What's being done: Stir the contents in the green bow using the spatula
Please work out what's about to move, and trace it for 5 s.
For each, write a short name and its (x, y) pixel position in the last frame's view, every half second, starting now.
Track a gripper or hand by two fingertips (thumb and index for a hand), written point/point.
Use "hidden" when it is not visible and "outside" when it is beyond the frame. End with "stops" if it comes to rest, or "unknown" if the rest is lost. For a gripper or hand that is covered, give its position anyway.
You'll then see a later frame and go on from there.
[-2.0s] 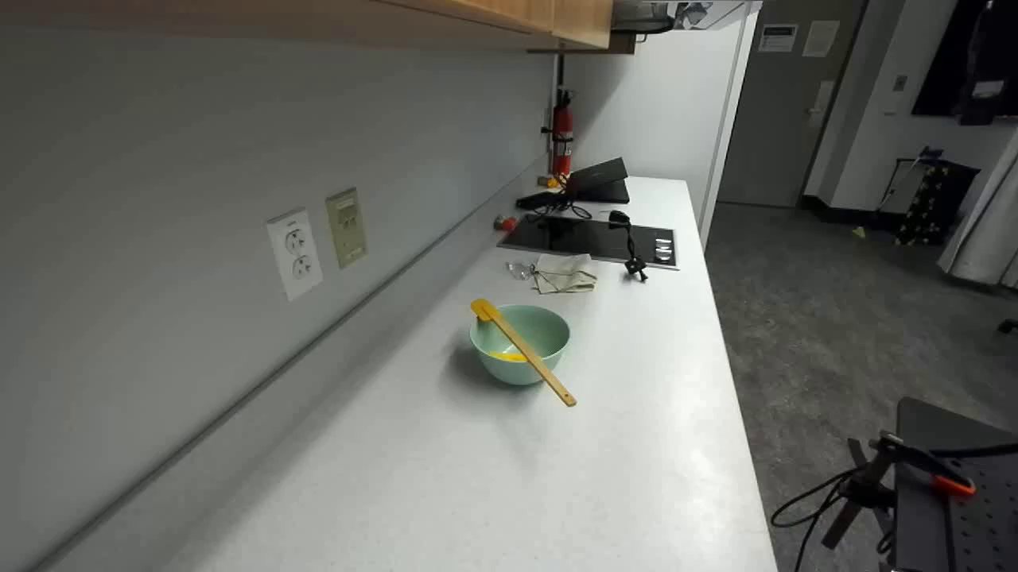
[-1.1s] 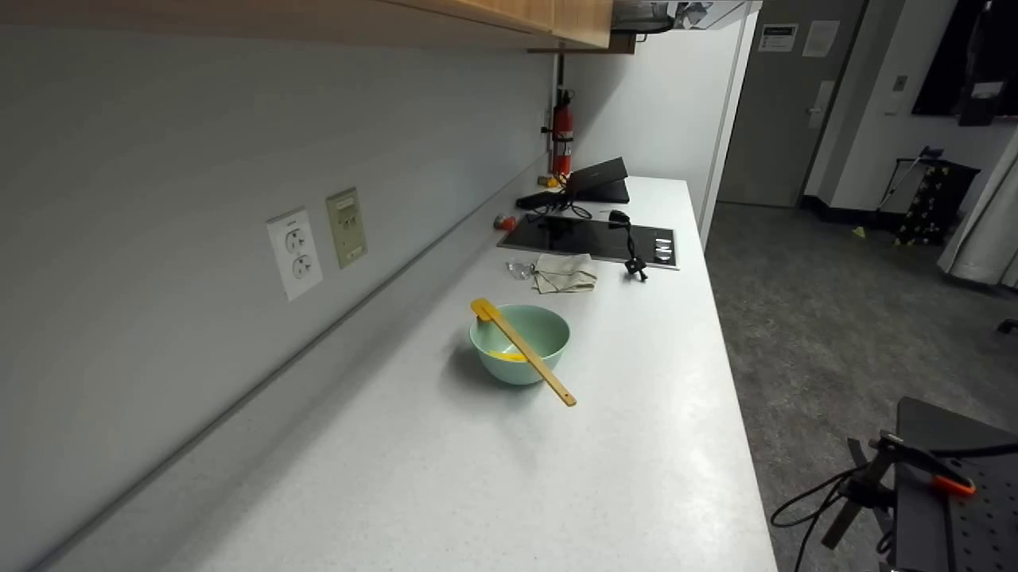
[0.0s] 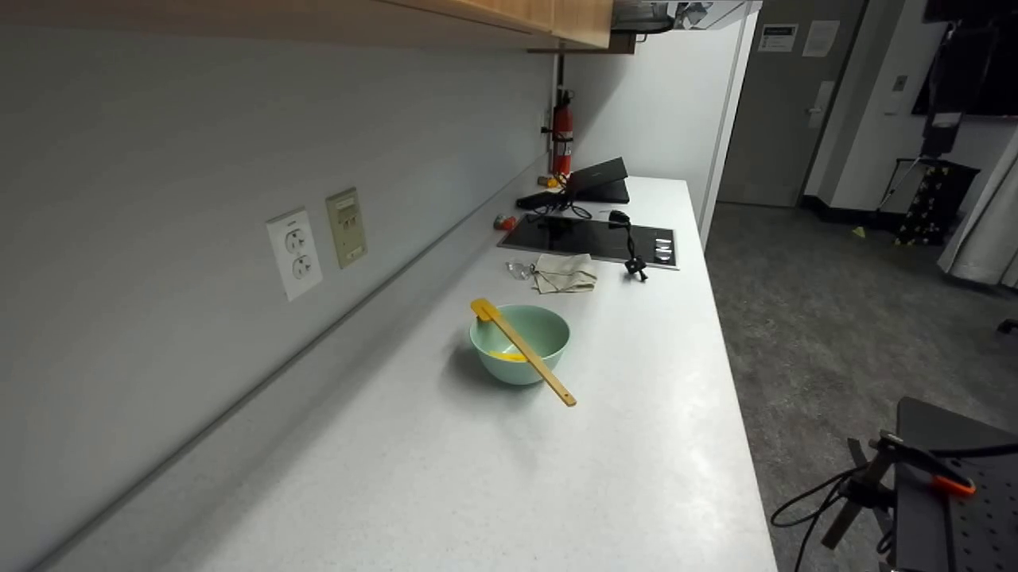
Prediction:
gripper: (937, 133)/(937, 149) (848, 178)/(841, 195) (779, 218)/(769, 236) (778, 217)/(769, 235) (730, 250)/(714, 268) (674, 286)/(654, 307) (669, 296)/(649, 320) (636, 320)/(595, 337) (597, 334)/(547, 347) (582, 346)/(530, 359) (580, 359)/(529, 373)

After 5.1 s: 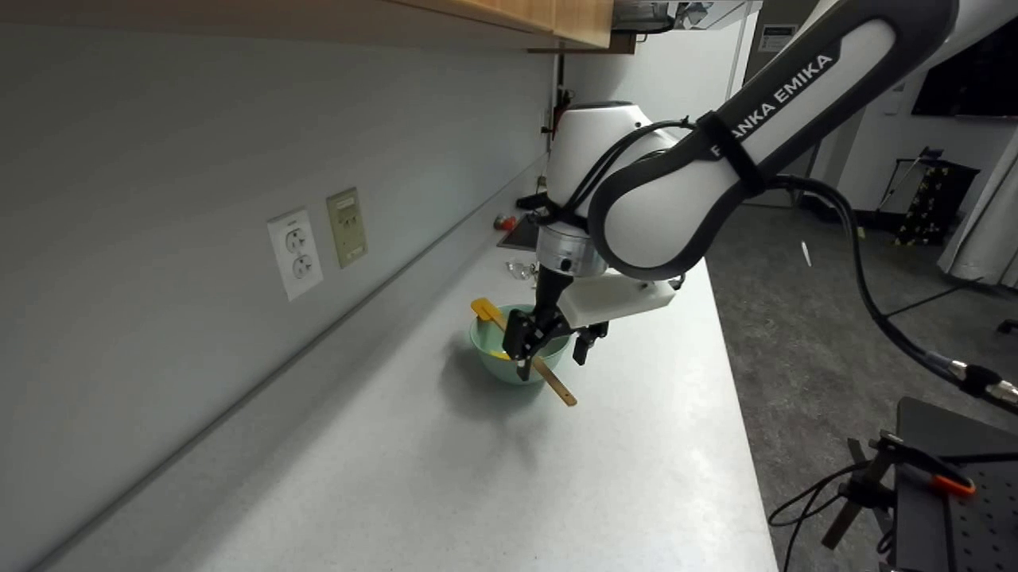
yellow spatula with wooden handle: (519, 345) (519, 345) (522, 346) (528, 346) (546, 325) (560, 318) (567, 332) (563, 338) (549, 329) (540, 330) (538, 337)
gripper: (577, 362)/(526, 376) (569, 372)/(521, 390) (553, 377)/(534, 386) (556, 380)/(547, 384) (573, 348)/(564, 353) (595, 342)/(587, 347) (603, 355)/(594, 360) (594, 367)/(584, 370) (568, 346)/(557, 344) (560, 355)/(550, 352) (559, 357)/(548, 354)

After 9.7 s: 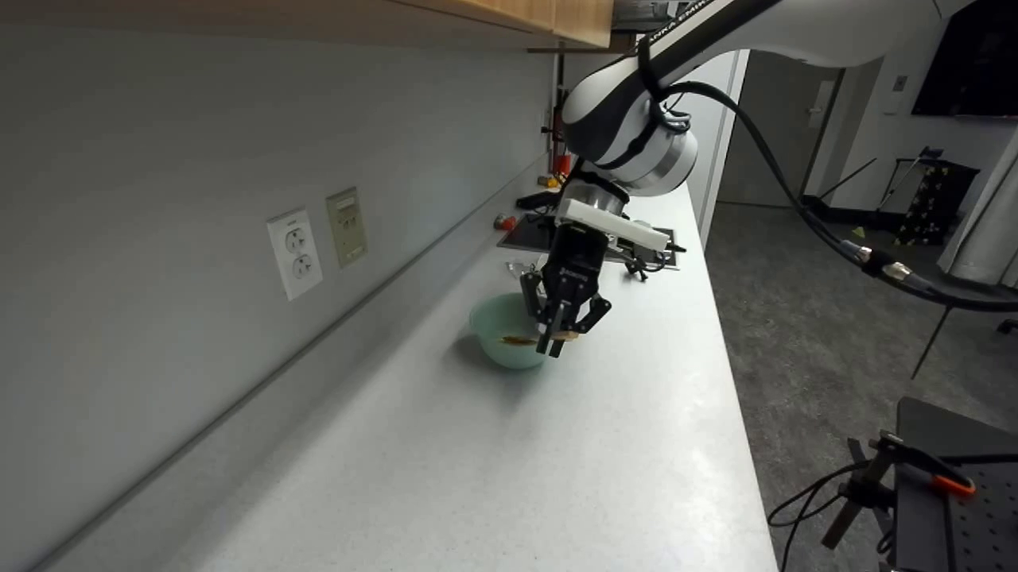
yellow spatula with wooden handle: (539, 338) (535, 327) (536, 329) (539, 329) (532, 330) (524, 328) (528, 320) (534, 318) (533, 325) (528, 330) (527, 333)
human hand: outside outside outside outside outside (1010, 238)/(1000, 249) (1003, 249)/(992, 262) (1002, 262)/(991, 274) (1007, 270)/(997, 280) outside outside
gripper: (557, 359)/(546, 356) (550, 345)/(540, 340) (553, 345)/(543, 341) (554, 349)/(544, 344) (548, 350)/(538, 346) (535, 348)/(524, 343) (542, 338)/(532, 333) (549, 333)/(539, 327) (546, 346)/(536, 341) stops

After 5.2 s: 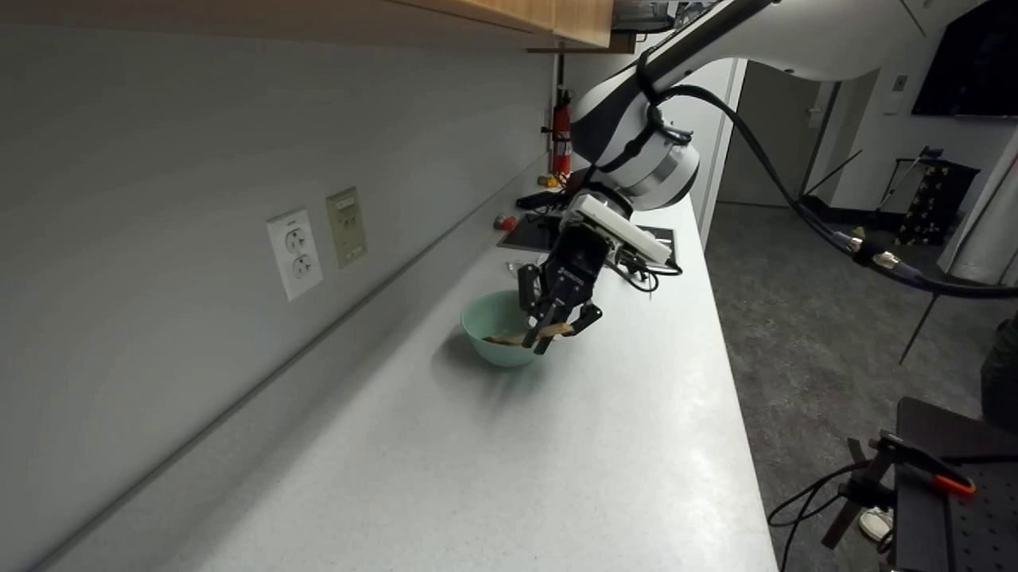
yellow spatula with wooden handle: (528, 335) (528, 332) (525, 329) (519, 330) (515, 327) (519, 325) (525, 327) (520, 325) (517, 318) (515, 309) (515, 297)
gripper: (543, 357)/(533, 352) (544, 354)/(534, 348) (540, 349)/(531, 344) (534, 352)/(524, 348) (526, 350)/(516, 345) (534, 347)/(525, 343) (541, 352)/(532, 348) (530, 348)/(520, 343) (526, 337)/(516, 331) (525, 331)/(516, 327) (530, 323)/(520, 320)

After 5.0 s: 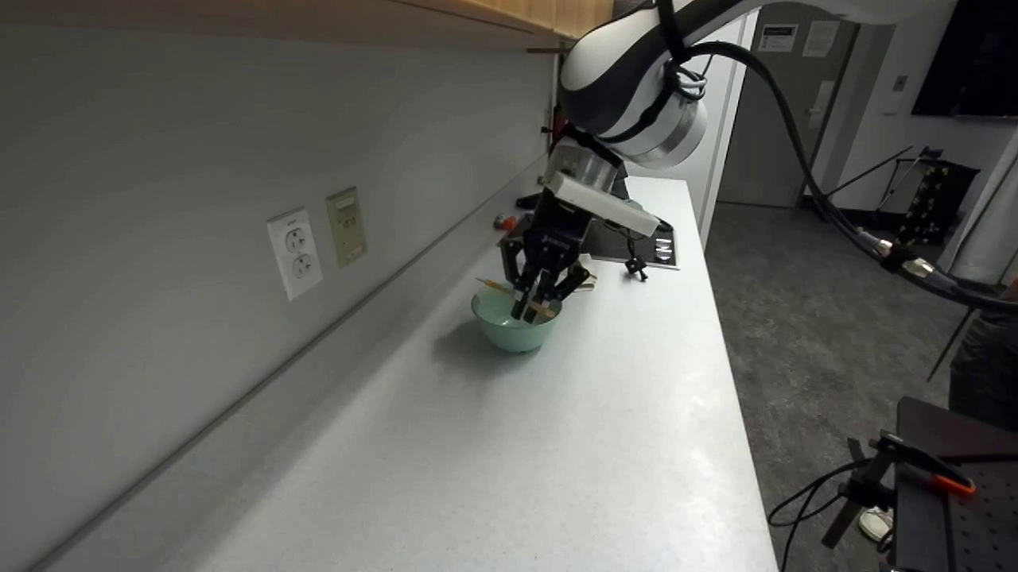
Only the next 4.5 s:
gripper: (530, 323)/(520, 320) (532, 316)/(523, 313) (540, 311)/(531, 309) (557, 313)/(521, 302) (561, 310)/(514, 295) (587, 309)/(538, 296) (634, 296)/(588, 294) (664, 264)/(621, 273) (672, 242)/(629, 252) (677, 240)/(634, 250)

